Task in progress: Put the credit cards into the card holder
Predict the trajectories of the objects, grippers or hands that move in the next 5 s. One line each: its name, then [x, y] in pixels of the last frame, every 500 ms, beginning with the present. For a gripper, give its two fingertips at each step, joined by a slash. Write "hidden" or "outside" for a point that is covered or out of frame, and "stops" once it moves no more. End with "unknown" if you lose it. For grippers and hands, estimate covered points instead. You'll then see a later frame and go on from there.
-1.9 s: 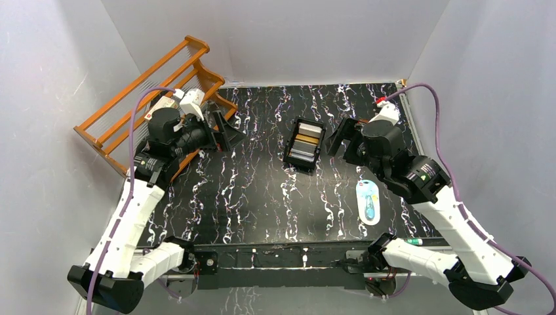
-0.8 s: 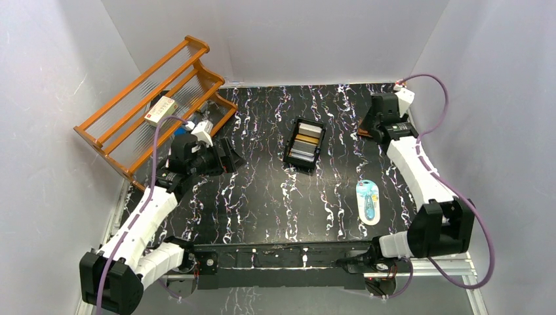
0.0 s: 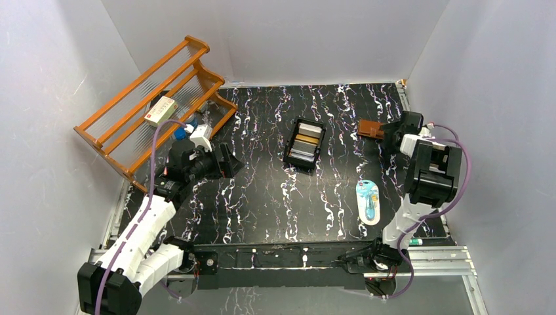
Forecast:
brown leather card holder: [371, 130] [370, 127] [369, 129] [360, 137] [338, 153] [312, 178] [286, 203] stops
robot's left gripper: [223, 164]/[243, 164] [224, 164]/[243, 166] [223, 166]/[242, 168] [223, 167]/[242, 168] [221, 167]/[240, 168] [206, 164]/[227, 163] [190, 163]/[213, 160] [194, 165]/[216, 161] [197, 165]/[218, 162] [197, 164]/[218, 161] [222, 175]/[236, 172]
robot's right gripper: [380, 130]/[383, 145] [377, 128]/[377, 136] [377, 133]/[377, 133] [374, 133]/[374, 133] [337, 158]/[337, 158] [317, 176]/[317, 176] [284, 186]/[289, 185] [268, 193]/[276, 192] [276, 191]/[284, 192] [276, 199]/[285, 200] [284, 188]/[295, 188]

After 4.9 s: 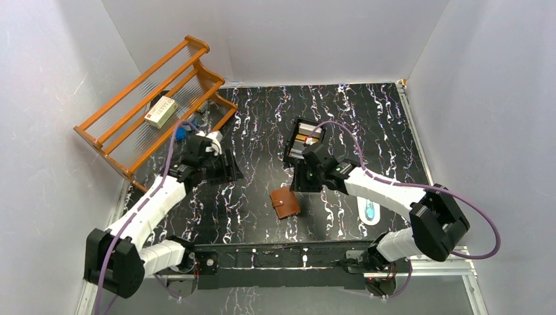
robot's left gripper: [230, 180]/[243, 177] [249, 196]/[257, 194] [259, 203]/[264, 201] [263, 205]/[267, 204] [267, 206]/[270, 205] [267, 205]/[273, 202] [268, 198]/[275, 197] [273, 200]/[275, 200] [263, 198]/[263, 198] [273, 194]/[281, 195] [276, 199]/[283, 200]
robot's right gripper: [290, 189]/[301, 190] [285, 199]/[294, 200] [286, 199]/[296, 199] [284, 200]/[295, 200] [285, 202]/[294, 203] [289, 200]/[289, 200] [287, 197]/[287, 197] [289, 199]/[289, 199] [294, 203]/[294, 203] stops

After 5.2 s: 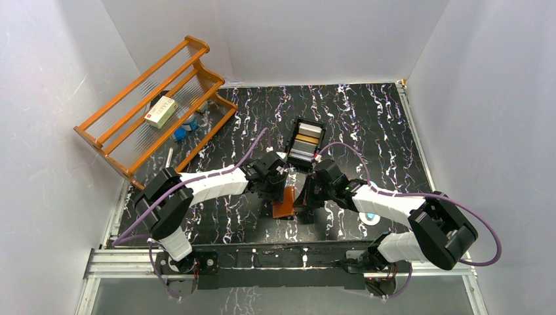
brown leather card holder: [283, 202] [284, 202] [287, 201] [292, 205] [291, 205] [291, 205] [291, 205] [294, 206] [294, 206] [286, 208] [284, 208]
robot's left gripper: [276, 199]/[282, 200] [276, 200]/[276, 200] [280, 192]/[280, 192] [284, 194]/[284, 194] [286, 196]/[286, 196] [279, 195]/[279, 195] [286, 193]/[286, 193] [286, 193]/[286, 193] [265, 196]/[265, 196] [254, 204]/[254, 204] [254, 206]/[254, 206]
robot's right gripper: [295, 204]/[295, 204] [296, 203]/[296, 203] [303, 197]/[313, 200] [294, 194]/[306, 197] [292, 194]/[306, 198] [299, 196]/[307, 197] [293, 195]/[305, 198] [291, 194]/[302, 197] [299, 197]/[304, 199] stops

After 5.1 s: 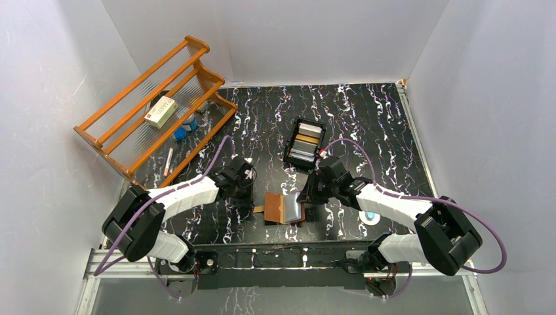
robot's left gripper: [254, 206]/[254, 206] [254, 206]/[254, 206] [256, 206]/[256, 206] [258, 206]/[258, 206] [258, 206]/[258, 206] [258, 206]/[258, 206] [258, 206]/[258, 206] [258, 206]/[258, 206] [260, 208]/[261, 208] [272, 200]/[282, 199] [277, 203]/[284, 202]
robot's right gripper: [297, 199]/[301, 200] [297, 199]/[302, 201] [296, 201]/[302, 203] [293, 201]/[302, 204] [297, 200]/[303, 202] [299, 201]/[304, 203] [300, 201]/[306, 203] [300, 202]/[306, 204] [294, 202]/[305, 206] [295, 206]/[299, 207] [287, 204]/[299, 208]

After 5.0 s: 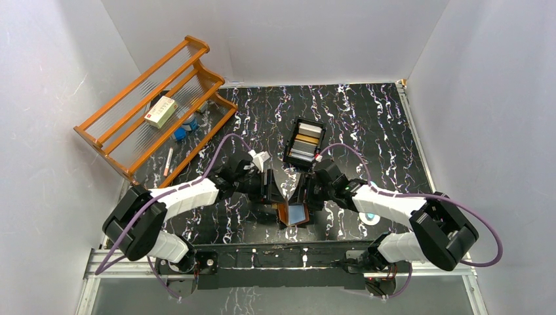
brown leather card holder: [293, 212] [287, 211] [281, 211] [280, 211] [280, 211] [280, 211] stops
robot's left gripper: [277, 203]/[284, 202] [276, 204]/[285, 203] [276, 205]/[284, 204] [271, 205]/[271, 205] [266, 208]/[266, 208] [267, 208]/[276, 207] [271, 205]/[281, 204] [272, 205]/[282, 203] [272, 205]/[283, 204] [276, 206]/[280, 205] [276, 208]/[276, 208]
robot's right gripper: [288, 203]/[300, 207] [282, 207]/[295, 211] [280, 205]/[296, 209] [283, 201]/[291, 203] [294, 203]/[294, 203] [295, 205]/[295, 205] [293, 204]/[293, 204] [294, 203]/[295, 204] [293, 203]/[293, 203] [294, 204]/[294, 204] [300, 209]/[305, 210]

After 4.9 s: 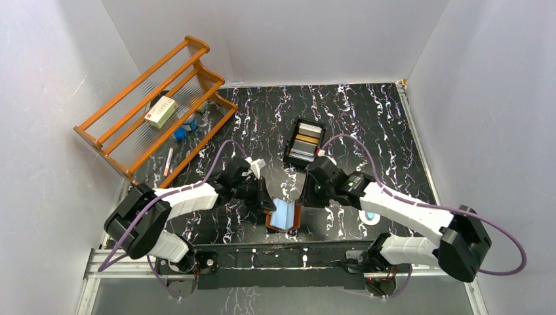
robot's right gripper: [298, 203]/[305, 204] [286, 202]/[288, 203] [295, 212]/[297, 212] [288, 198]/[293, 198] [304, 142]/[315, 138] [304, 136]/[312, 128] [300, 145]/[307, 136] [299, 145]/[304, 137] [301, 139]/[302, 138] stops

